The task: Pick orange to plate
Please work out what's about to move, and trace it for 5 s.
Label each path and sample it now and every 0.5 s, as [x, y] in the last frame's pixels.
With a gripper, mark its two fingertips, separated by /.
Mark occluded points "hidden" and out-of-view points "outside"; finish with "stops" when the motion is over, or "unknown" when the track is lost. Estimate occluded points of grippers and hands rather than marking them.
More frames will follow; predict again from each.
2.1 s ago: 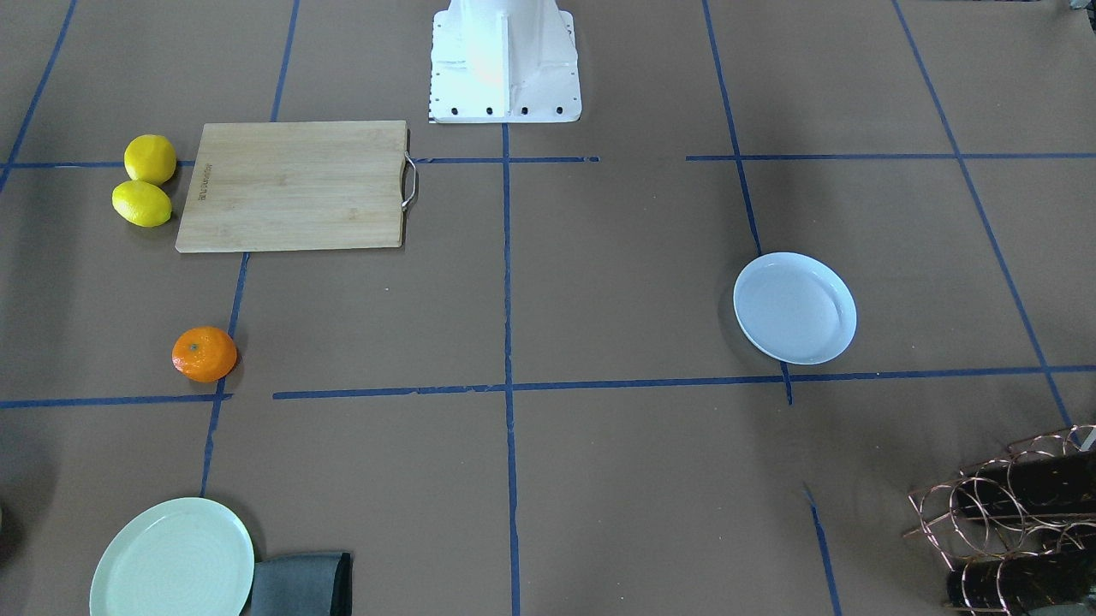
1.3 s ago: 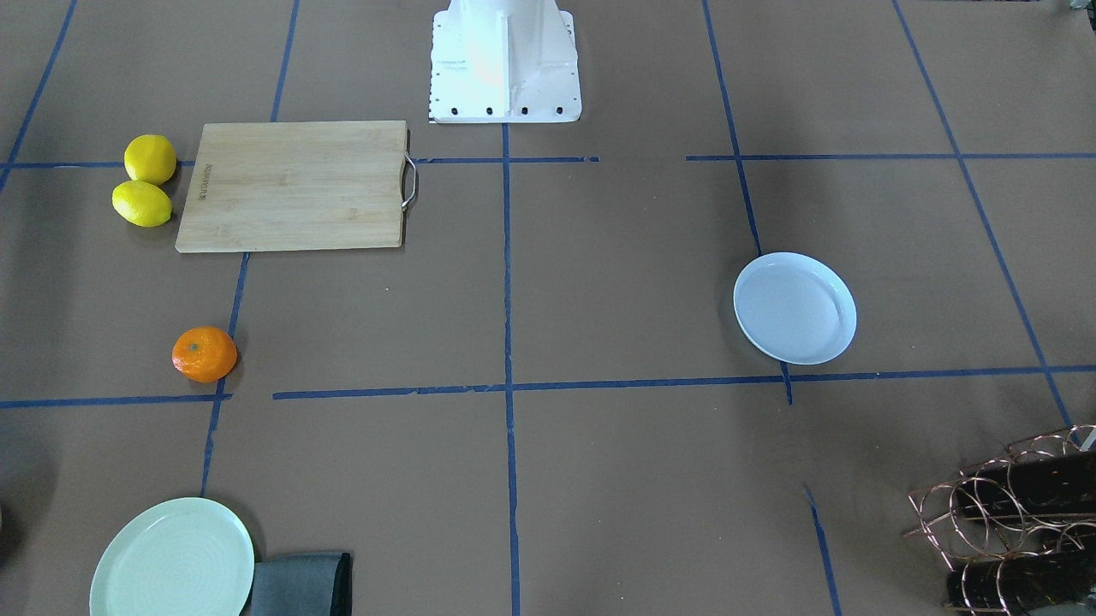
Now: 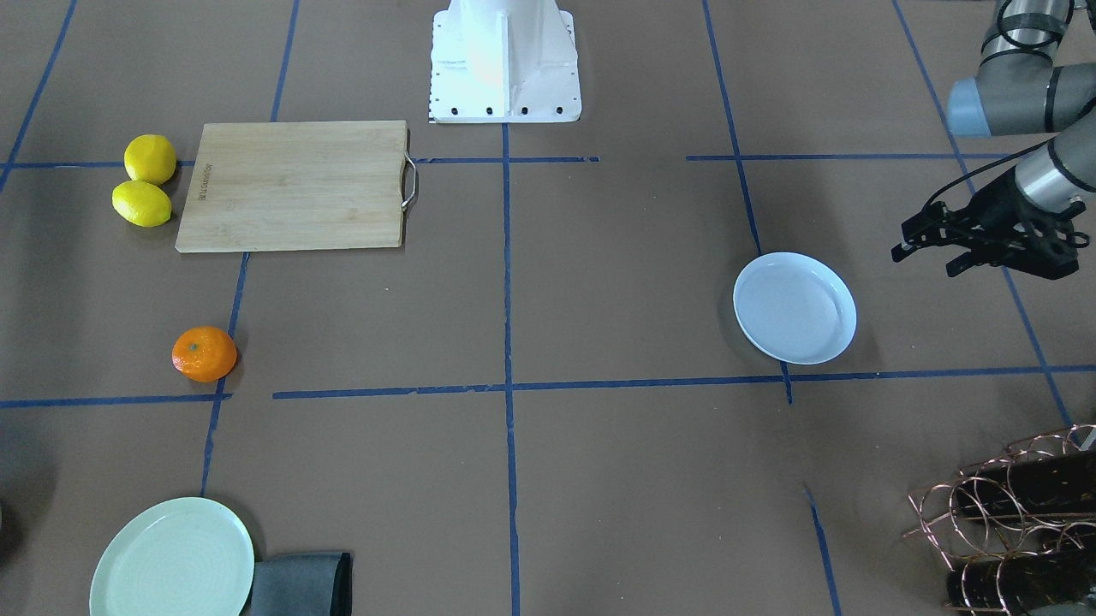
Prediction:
pale blue plate: [795, 308] [795, 308] [795, 308] [769, 298] [677, 286] [550, 276] [505, 277] [505, 284] stops
robot's left gripper: [947, 273]/[896, 258] [891, 300]/[842, 290] [861, 304]/[823, 297] [831, 302]/[829, 302] [743, 296]/[741, 295] [575, 269]/[574, 268] [562, 279]/[561, 279] [563, 286]/[558, 285] [565, 277]/[534, 272] stops
robot's right gripper: outside outside outside outside outside outside outside outside [39, 292]/outside [165, 327]/[100, 338] [217, 339]/[154, 348]

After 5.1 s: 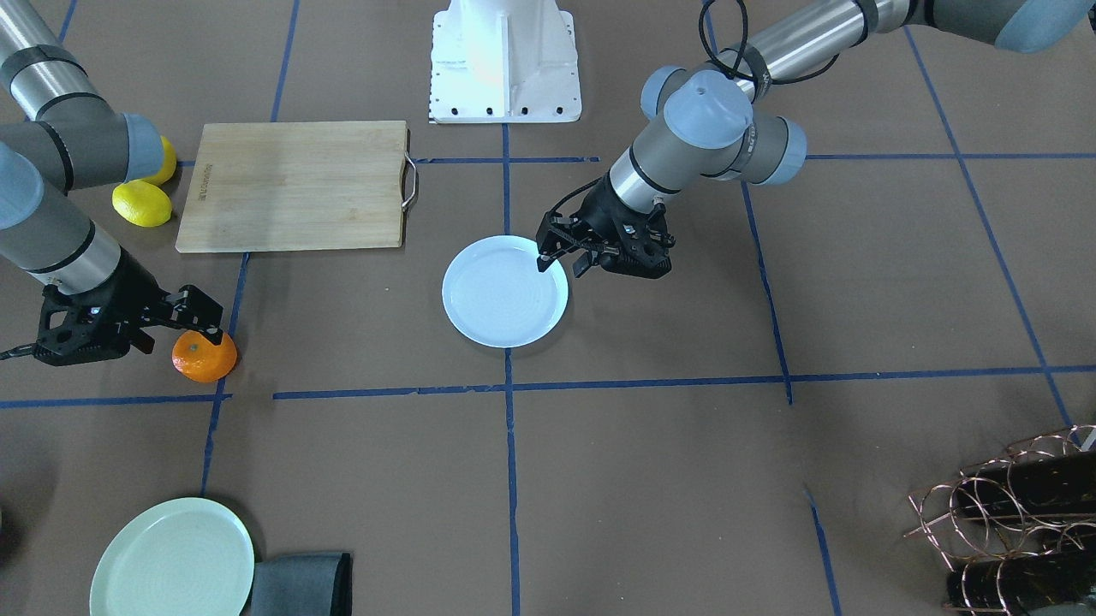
orange: [204, 354] [201, 355] [198, 356] [216, 351] [256, 339] [317, 320] [455, 274] [488, 273] [495, 283] [502, 292] [503, 294]
robot's left gripper: [572, 273]/[539, 267] [574, 273]/[540, 267] [574, 271]/[540, 265] [575, 270]/[540, 263] [572, 265]/[537, 258] [609, 254]/[574, 244] [707, 257]/[668, 241] [760, 245]/[718, 229] stops
robot's right gripper: [219, 341]/[155, 350] [230, 357]/[167, 365] [229, 362]/[166, 367] [230, 360]/[170, 365] [244, 348]/[196, 354] [361, 326]/[313, 329] [499, 278]/[454, 281] [509, 281]/[463, 282] [529, 293]/[483, 293] stops

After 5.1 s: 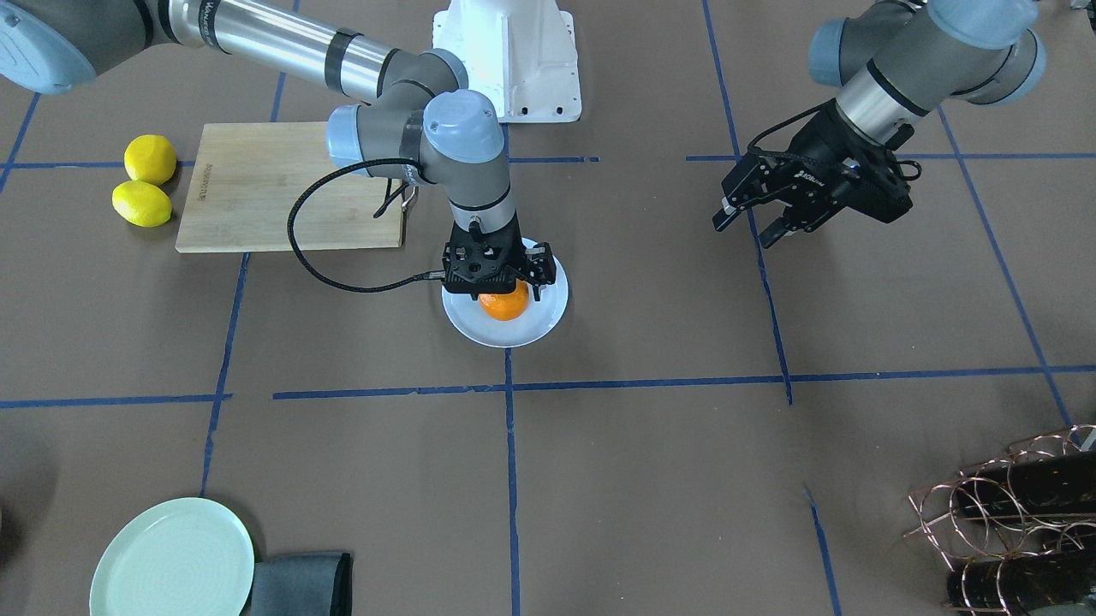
robot's left gripper: [759, 244]/[716, 227] [762, 245]/[719, 228] [813, 252]/[769, 233] [978, 279]/[923, 258] outside/[1056, 227] outside/[1060, 215] outside/[1083, 209] outside outside outside outside
robot's right gripper: [536, 298]/[479, 298] [517, 287]/[456, 287] [369, 255]/[302, 264] [142, 271]/[65, 289] outside outside stops

